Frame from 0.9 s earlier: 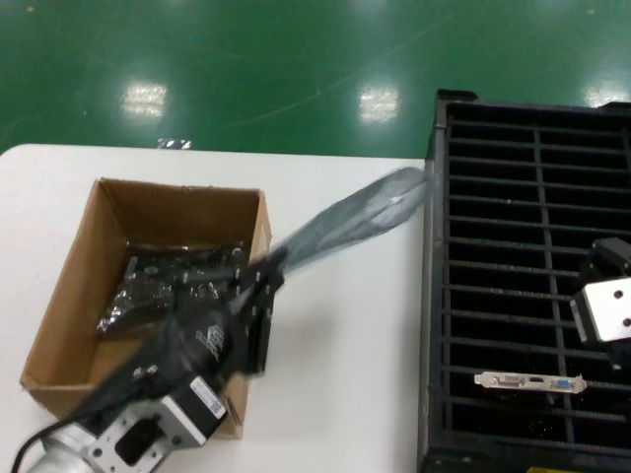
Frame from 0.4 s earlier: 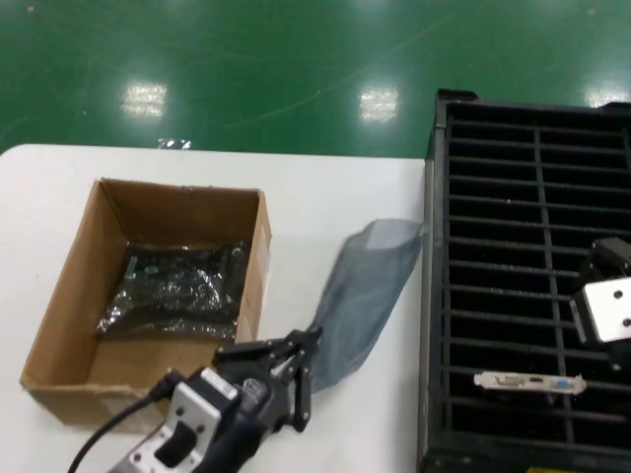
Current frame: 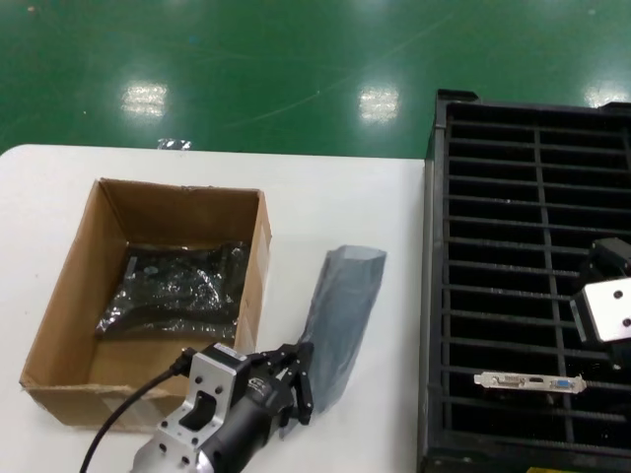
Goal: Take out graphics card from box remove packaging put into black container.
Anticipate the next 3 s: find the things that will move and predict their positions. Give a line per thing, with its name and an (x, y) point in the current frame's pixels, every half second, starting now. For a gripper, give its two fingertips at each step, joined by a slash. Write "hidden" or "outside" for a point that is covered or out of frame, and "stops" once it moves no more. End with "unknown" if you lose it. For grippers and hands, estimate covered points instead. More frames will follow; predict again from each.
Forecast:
silver antistatic bag: (335, 333) (340, 302) (344, 306) stops
robot's left gripper: (301, 342)/(308, 345) (309, 306)/(333, 318) (311, 199)/(362, 260) (270, 197)/(349, 272) (220, 204)/(319, 273) (175, 222)/(279, 271) (127, 249)/(234, 277)
robot's right gripper: (626, 412)/(584, 290) (626, 412)/(584, 290) (615, 413)/(574, 291) (464, 417)/(438, 296) (333, 385)/(340, 258) (297, 302)/(353, 189) (383, 241)/(476, 176)

